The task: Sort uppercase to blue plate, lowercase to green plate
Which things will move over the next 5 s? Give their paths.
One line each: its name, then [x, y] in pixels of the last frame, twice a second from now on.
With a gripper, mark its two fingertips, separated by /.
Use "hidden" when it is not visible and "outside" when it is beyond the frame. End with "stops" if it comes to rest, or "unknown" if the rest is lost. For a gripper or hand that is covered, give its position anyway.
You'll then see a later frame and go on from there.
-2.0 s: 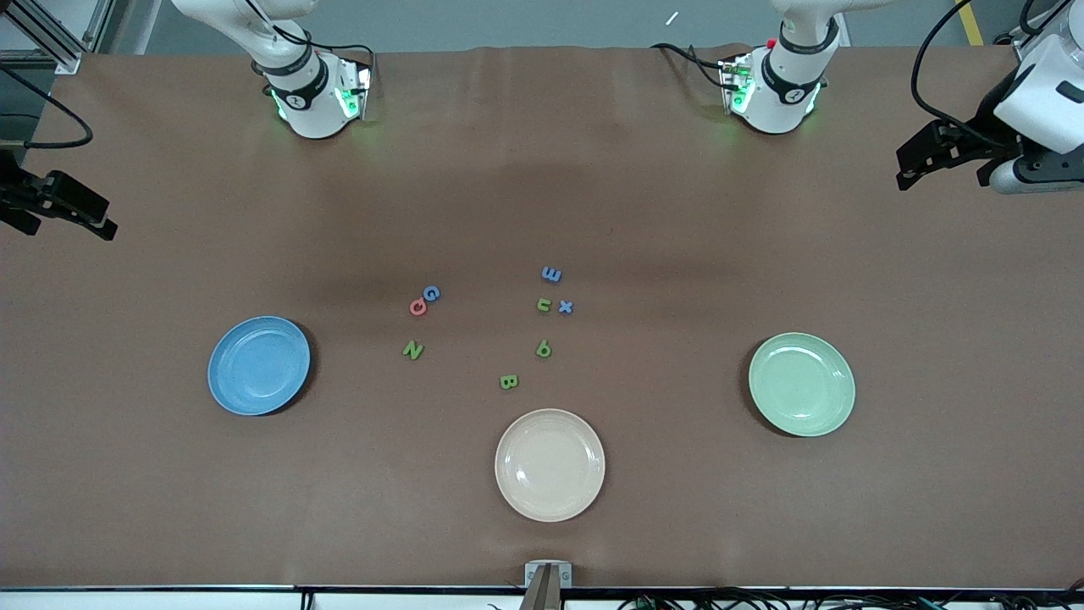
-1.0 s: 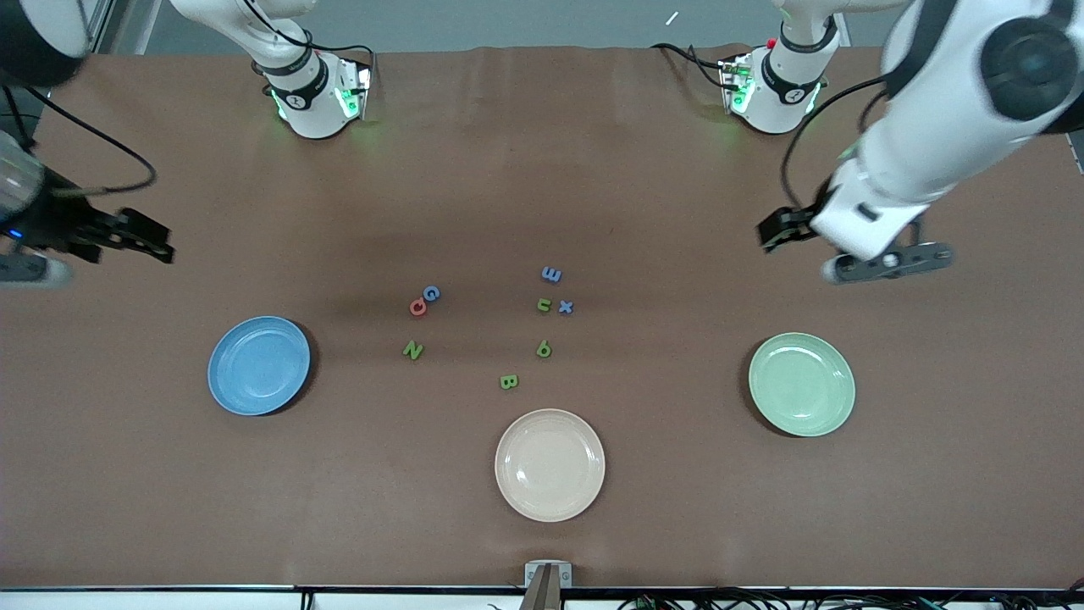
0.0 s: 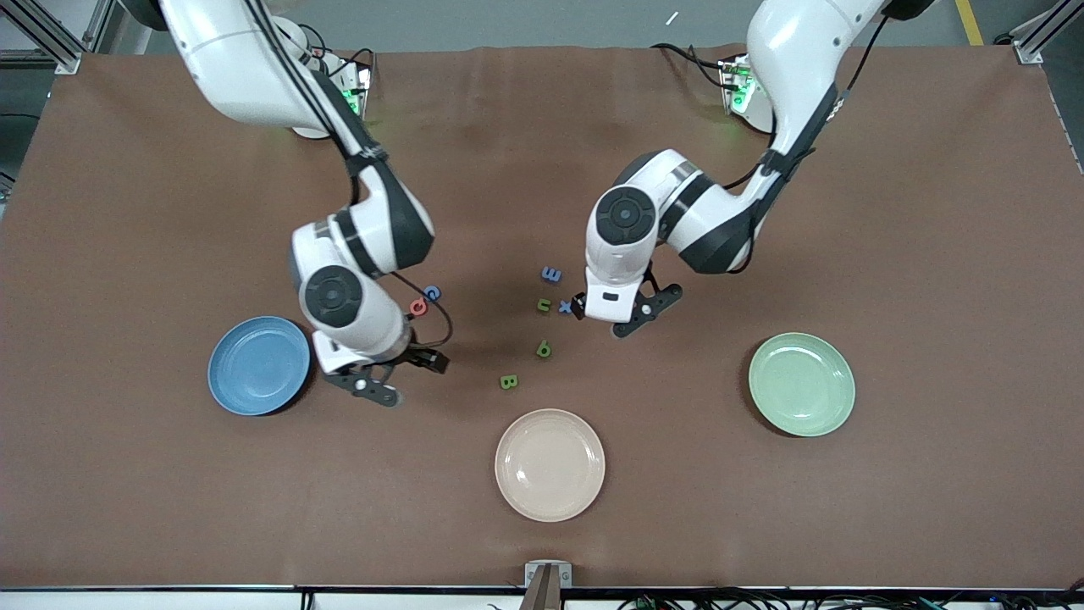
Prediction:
green letter B: [508, 381] [508, 381] hidden hidden hidden hidden hidden hidden hidden [257, 359] hidden
robot's left gripper: [588, 312]/[626, 285] [576, 319]/[597, 287] [566, 319]/[577, 286] [563, 324]/[570, 293] [561, 320]/[567, 291] [563, 319]/[567, 303] [583, 342]/[586, 330] [650, 370]/[654, 358] [735, 384]/[743, 374] [798, 383]/[807, 374] [788, 389]/[813, 366]
robot's right gripper: [393, 349]/[437, 366] [465, 358]/[509, 365] [489, 376]/[533, 372] [493, 385]/[526, 377] [501, 386]/[517, 382] [466, 398]/[483, 395] [343, 413]/[362, 410] [247, 401]/[266, 398] [235, 367]/[258, 363] [259, 374]/[298, 372] [350, 349]/[388, 360]

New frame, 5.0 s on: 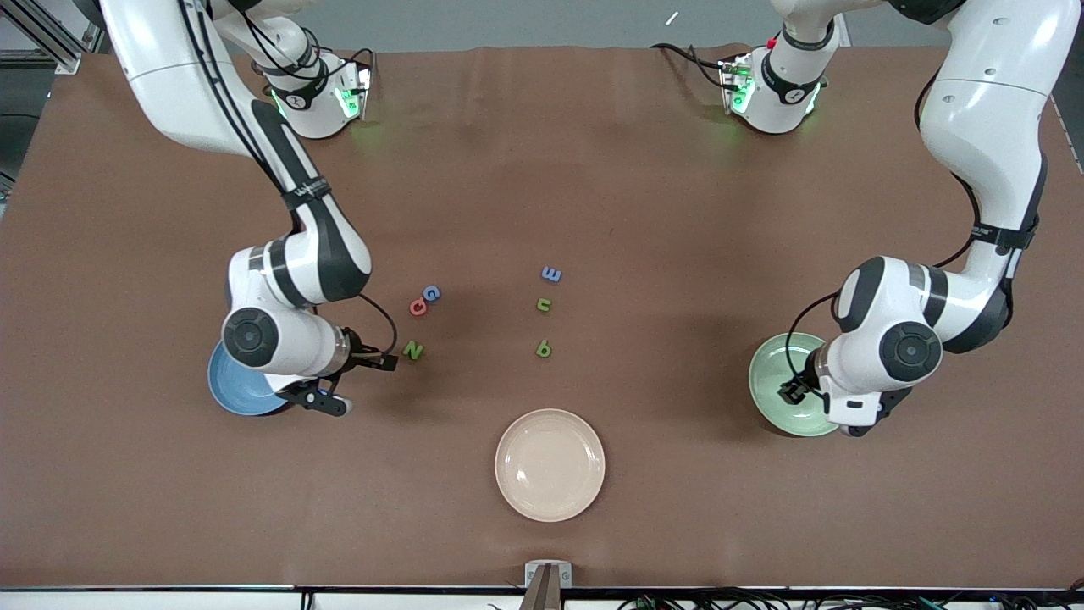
green letter N: [412, 351] [412, 351] hidden hidden [406, 356] [281, 386] hidden hidden hidden hidden [288, 364]
robot's left gripper: [788, 389]/[813, 366] [694, 371]/[732, 347] [607, 355]/[649, 340] [555, 347]/[597, 344] [537, 344]/[572, 357] [531, 350]/[560, 365] [531, 349]/[555, 361] [533, 349]/[554, 360] [537, 352]/[552, 360] [558, 364]/[570, 369] [652, 383]/[666, 386]
robot's right gripper: [350, 349]/[388, 360] [381, 346]/[414, 360] [404, 338]/[434, 352] [410, 342]/[426, 350] [401, 348]/[414, 354] [272, 379]/[287, 381] [260, 371]/[286, 370] [293, 353]/[328, 357] [373, 317]/[406, 330] [412, 302]/[444, 316] [409, 301]/[436, 313]

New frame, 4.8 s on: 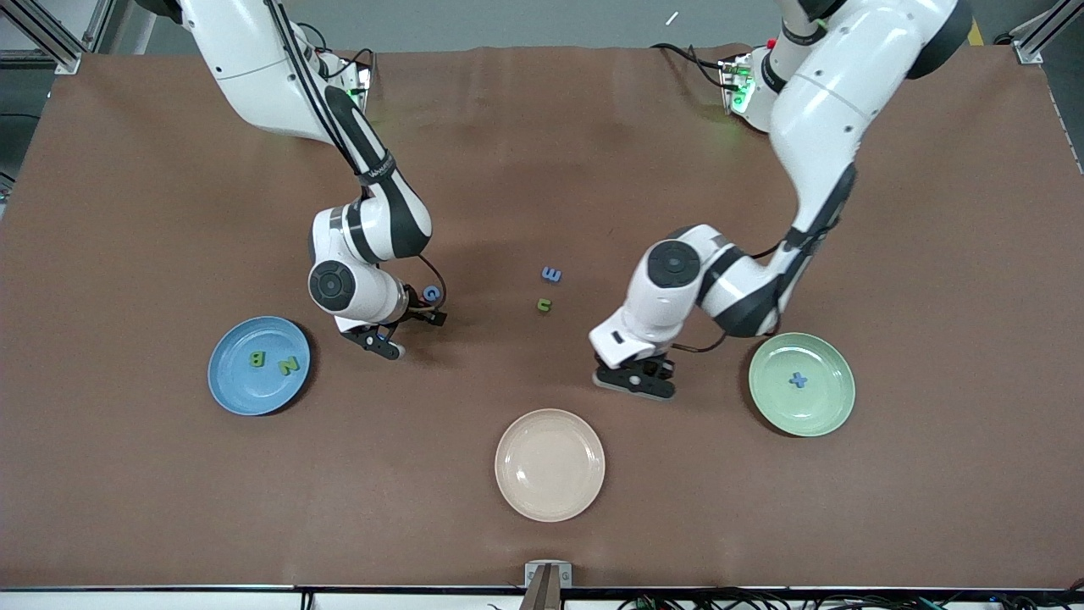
robot's left gripper: [620, 382]/[633, 385] [733, 385]/[748, 389] [795, 387]/[809, 388] [801, 374]/[815, 375] [797, 374]/[810, 375] [786, 376]/[820, 380] [742, 372]/[790, 377] [646, 336]/[691, 337] [586, 302]/[621, 305] [538, 290]/[564, 297] [536, 297]/[555, 302]
robot's right gripper: [407, 300]/[438, 315] [416, 304]/[430, 310] [391, 315]/[406, 321] [272, 350]/[289, 351] [230, 366]/[258, 364] [262, 349]/[301, 350] [342, 315]/[379, 325] [405, 296]/[439, 311] [405, 286]/[438, 302] [419, 282]/[444, 294] [425, 286]/[439, 292]

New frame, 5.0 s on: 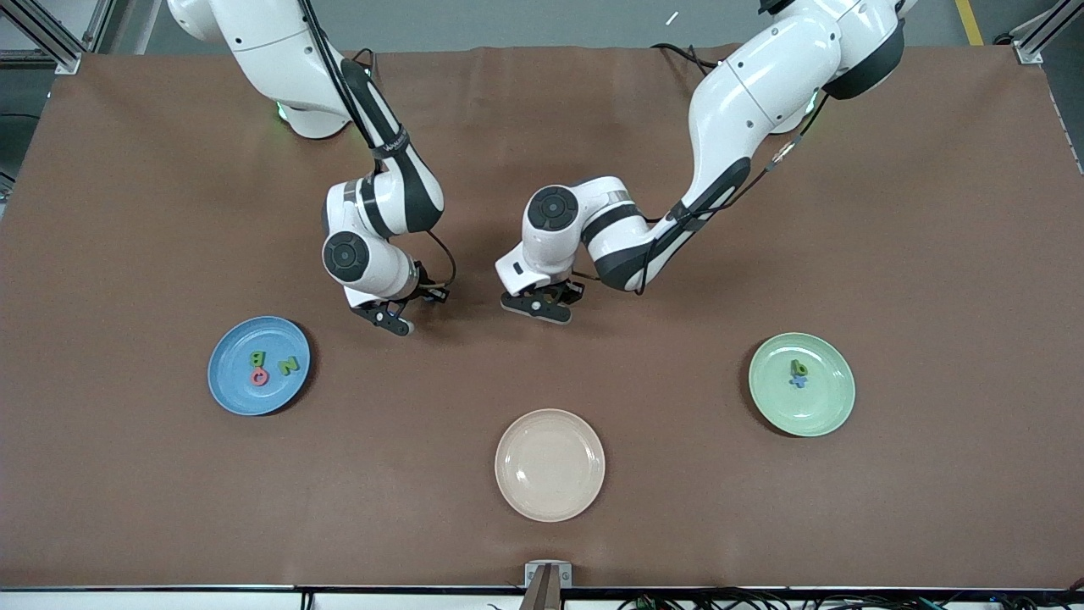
robot's right gripper: [425, 286]/[439, 292] [340, 337]/[355, 339] [240, 360]/[257, 359] [243, 352]/[275, 349] [215, 370]/[261, 363] [139, 365]/[196, 352] [70, 317]/[135, 301] [45, 269]/[117, 256] [41, 270]/[116, 258] [54, 249]/[126, 245] [30, 225]/[106, 223]

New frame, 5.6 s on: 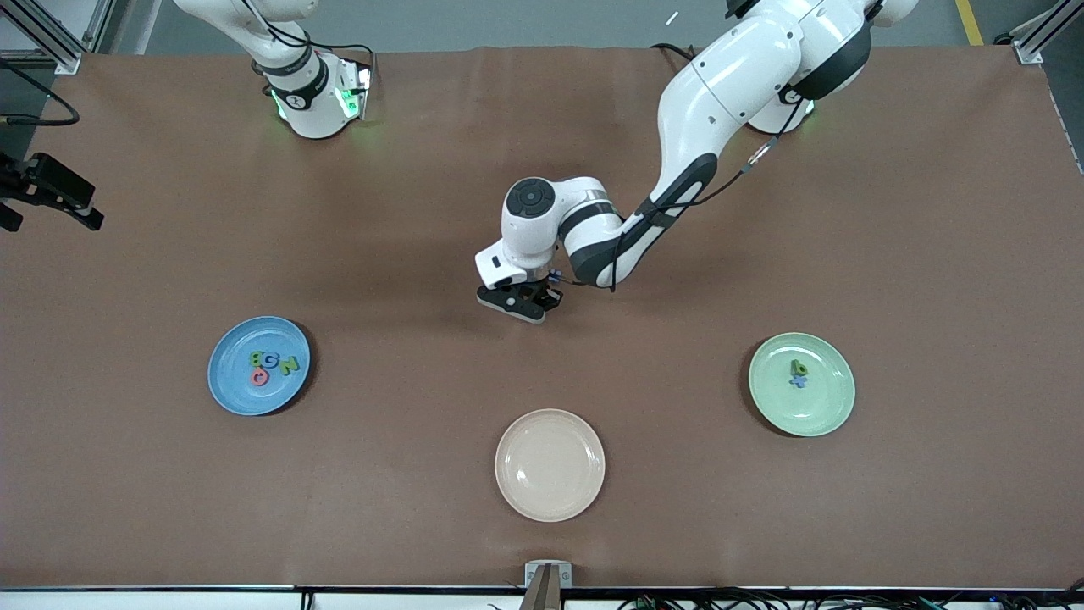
robot's left gripper: [520, 306]/[532, 311] [559, 335]/[572, 337] [648, 370]/[662, 372] [722, 388]/[737, 388] [759, 394]/[774, 393] [776, 380]/[795, 378] [711, 362]/[758, 359] [600, 308]/[644, 295] [553, 274]/[587, 251] [551, 279]/[568, 253] [553, 281]/[566, 256]

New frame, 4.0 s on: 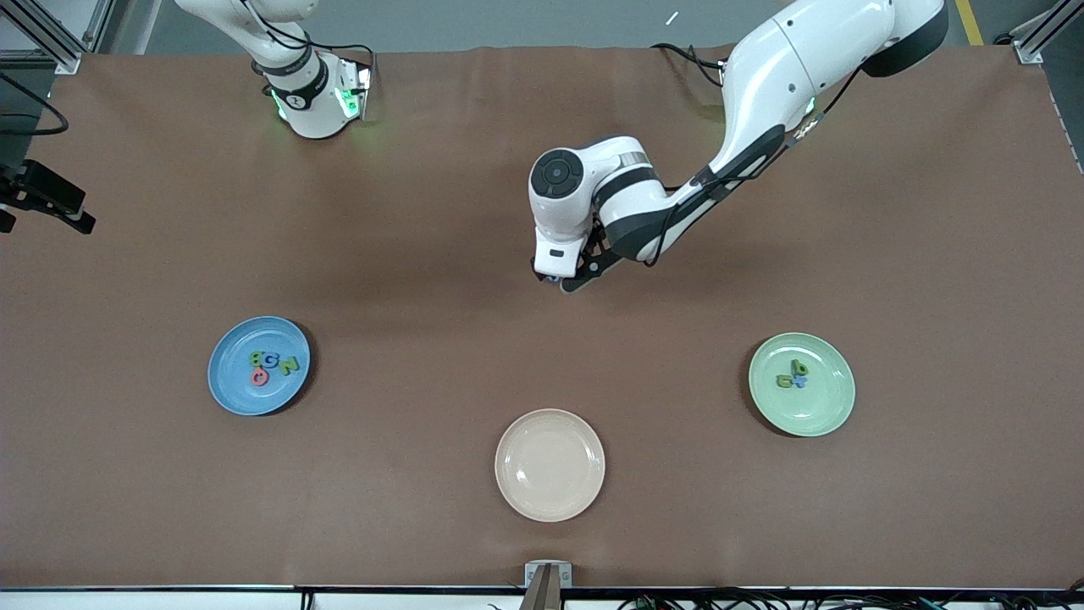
robot's left gripper: [553, 274]/[587, 251] [551, 279]/[568, 253] [553, 281]/[566, 256] [550, 282]/[561, 258] [549, 278]/[558, 263] [561, 285]/[567, 275] [608, 316]/[617, 306] [699, 344]/[711, 336] [805, 369]/[818, 363] [800, 378]/[825, 368] [773, 372]/[824, 360]

